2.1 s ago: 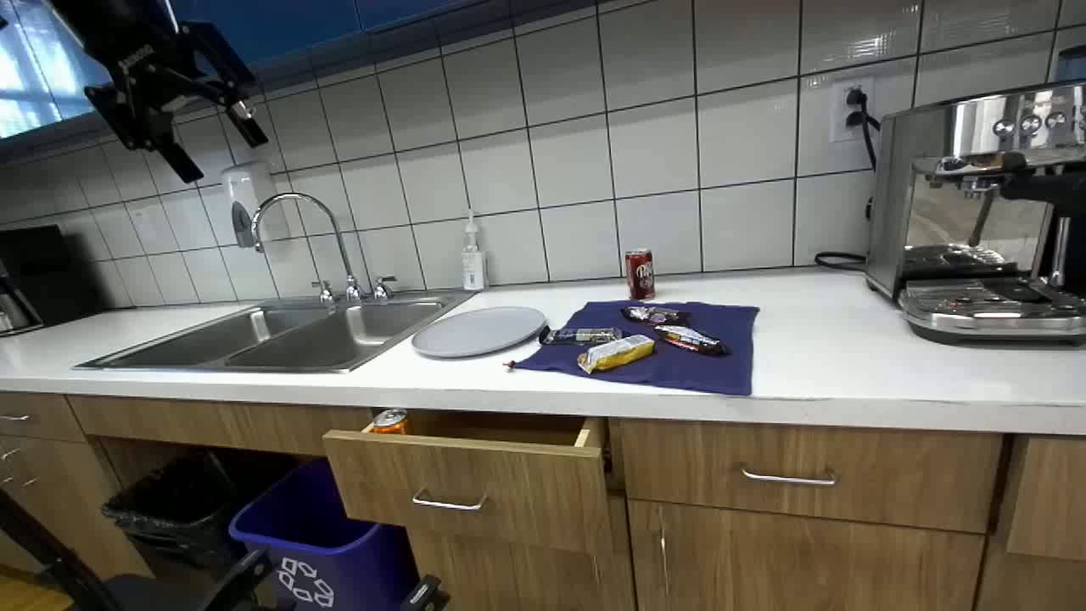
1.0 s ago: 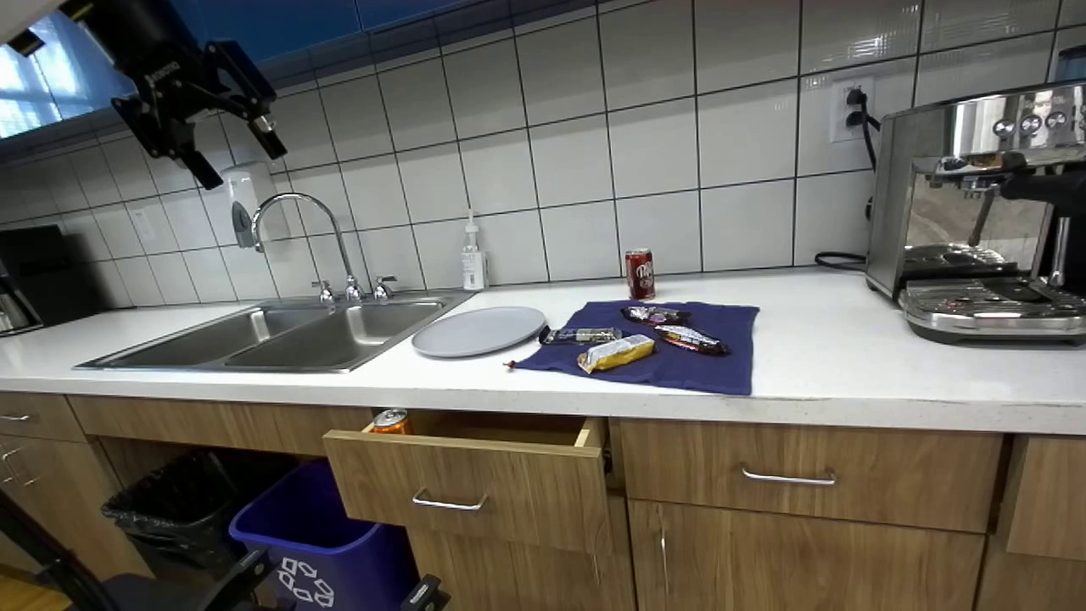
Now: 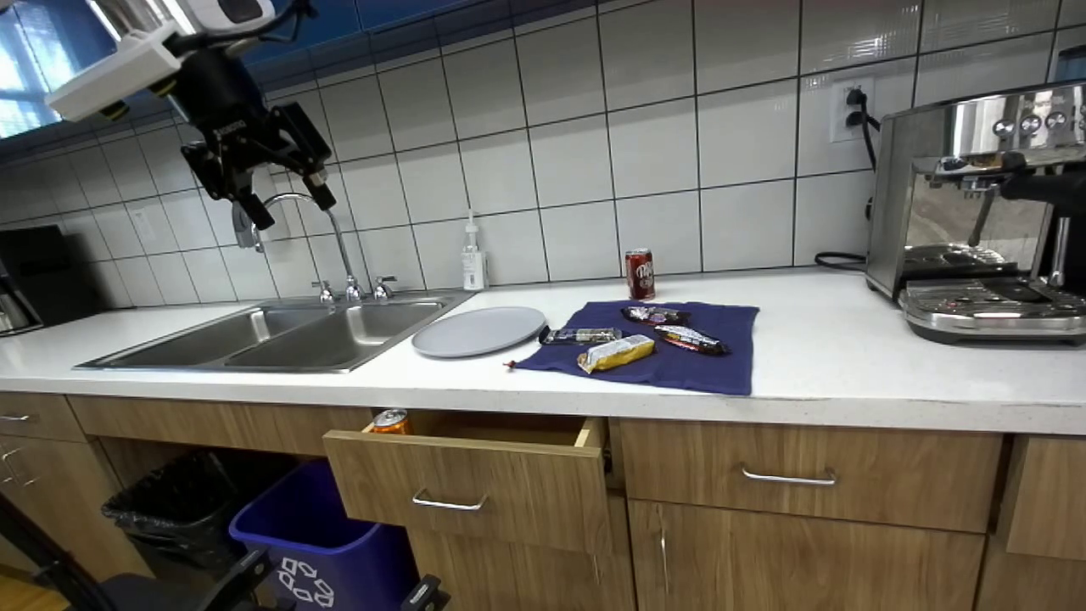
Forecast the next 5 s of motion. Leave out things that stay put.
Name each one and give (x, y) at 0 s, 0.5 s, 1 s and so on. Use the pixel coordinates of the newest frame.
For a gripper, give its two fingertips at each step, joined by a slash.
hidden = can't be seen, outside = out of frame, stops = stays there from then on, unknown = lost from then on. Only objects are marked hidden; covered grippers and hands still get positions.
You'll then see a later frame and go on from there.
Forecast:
gripper: (330, 205)/(271, 225) (345, 224)/(287, 242) (365, 233)/(308, 251) (388, 243)/(331, 258) (411, 265)/(352, 277) (428, 288)/(367, 300) (446, 312)/(385, 323) (452, 335)/(392, 345) (460, 350)/(401, 361) (466, 366)/(409, 377) (466, 381)/(412, 390)

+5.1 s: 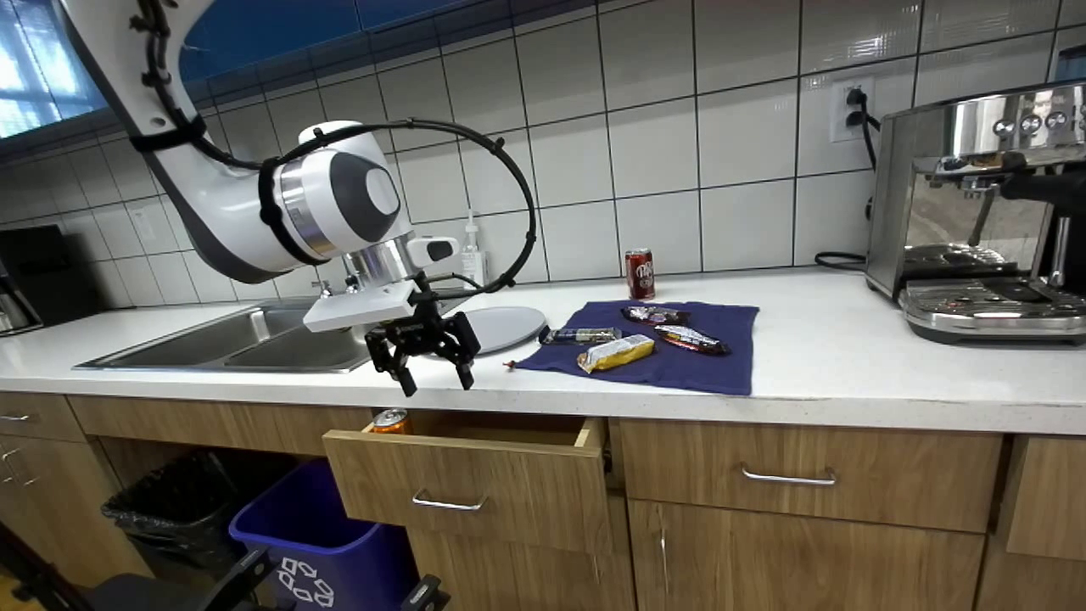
wooden drawer with metal handle: (472, 477) (472, 477) (472, 477) (472, 477) (472, 477) (472, 478) (467, 485) (464, 490) (461, 494) (458, 499) (453, 506)
orange soda can: (395, 440) (395, 440) (395, 440) (395, 440) (395, 440) (394, 441) (386, 447) (378, 454) (372, 459) (367, 465) (359, 473)
gripper: (467, 385)/(412, 394) (472, 400)/(419, 407) (483, 409)/(431, 416) (485, 430)/(434, 434) (481, 440)/(431, 443) (480, 442)/(431, 443) (474, 449)/(425, 450) (468, 458)/(417, 459) (463, 465)/(411, 466) (459, 470)/(407, 471) (451, 482)/(398, 482)

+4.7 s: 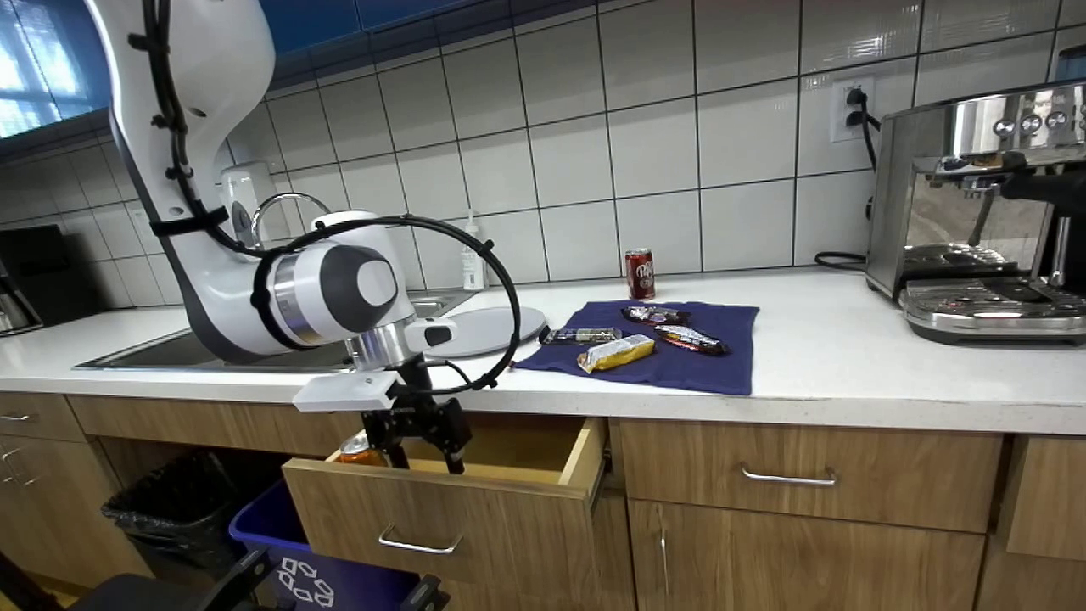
gripper: (456, 474)/(404, 474) (449, 486)/(396, 485) (450, 490)/(396, 488) (449, 477)/(397, 475) (451, 436)/(399, 437) (462, 400)/(412, 401) (480, 371)/(431, 372) (506, 340)/(458, 343) (520, 325)/(475, 326) (523, 322)/(484, 318) (532, 329)/(500, 320)

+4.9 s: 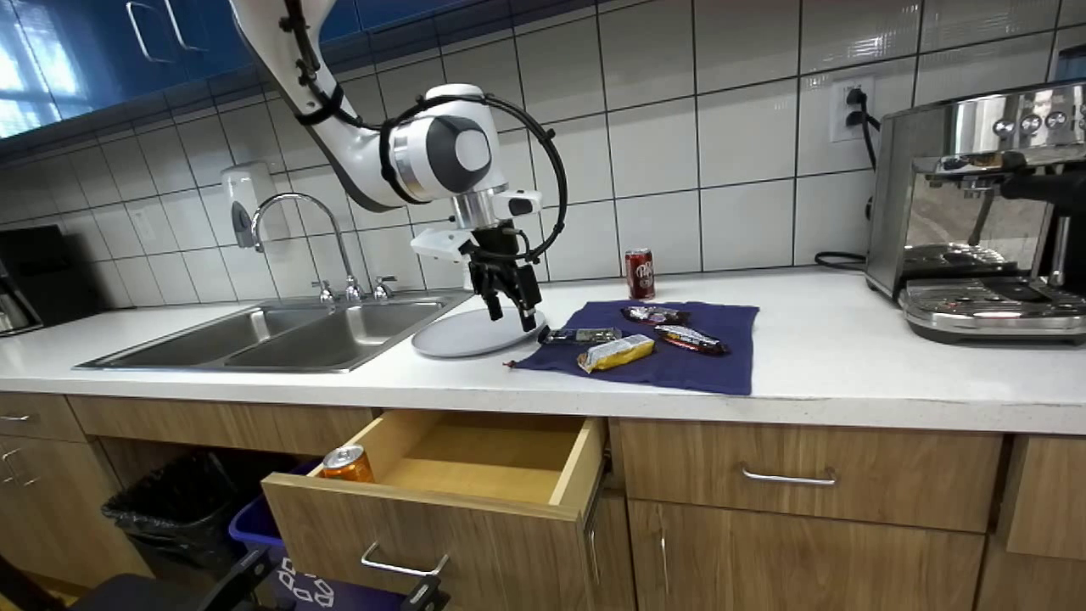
gripper: (531, 329)/(498, 320) (546, 329)/(517, 318) (558, 332)/(534, 319) (570, 339)/(550, 324) (577, 342)/(559, 326) (582, 345)/(566, 329) (583, 345)/(567, 329) (584, 346)/(569, 331) (585, 346)/(572, 334) stops

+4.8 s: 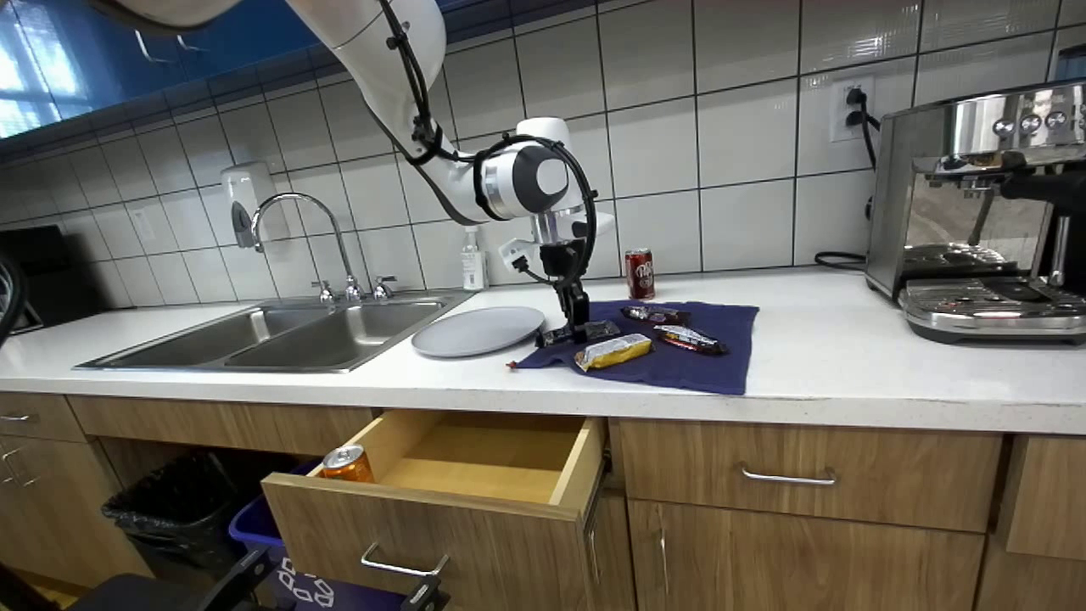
dark blue and silver snack bar: (577, 333) (574, 327) (572, 321) (551, 329) (525, 339) (502, 352) (484, 363) (474, 389) (465, 414) (462, 432) (462, 441)
gripper: (582, 343)/(577, 338) (582, 337)/(577, 333) (576, 331)/(571, 327) (560, 337)/(555, 332) (533, 350)/(526, 346) (507, 359)/(500, 355) (493, 373)/(485, 369) (481, 396)/(475, 390) (469, 426)/(465, 419) (464, 445)/(462, 436) (466, 457)/(464, 444)

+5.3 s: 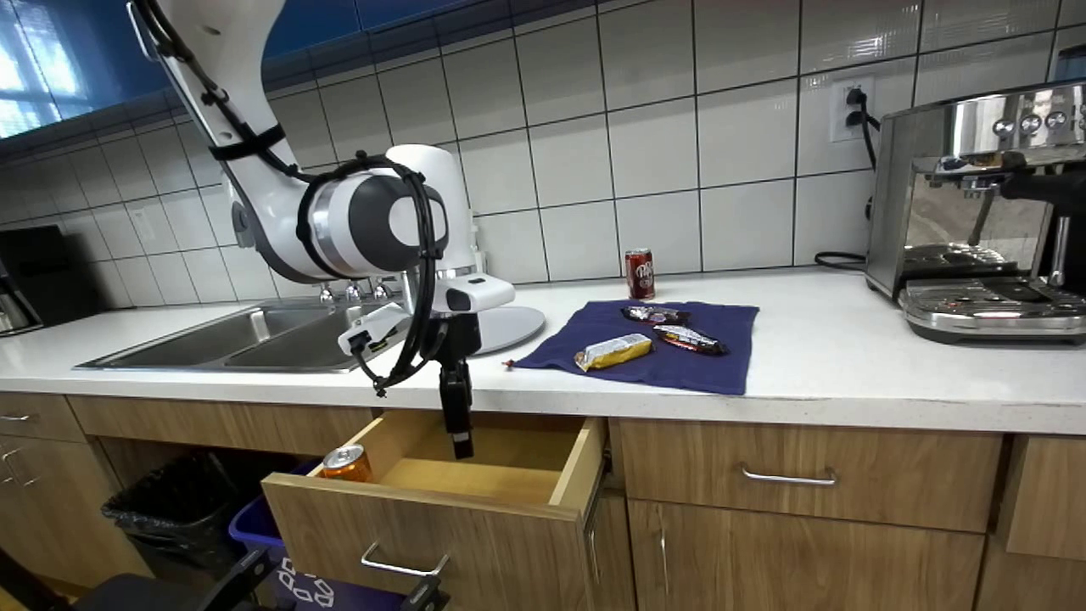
gripper: (467, 456)/(464, 432) (471, 431)/(465, 403) (473, 402)/(466, 376) (505, 376)/(497, 350) (553, 342)/(538, 320) (583, 324)/(563, 308) (605, 326)/(583, 312) (613, 340)/(590, 327) (619, 346)/(596, 333) (624, 352)/(601, 339) (627, 354)/(603, 341)

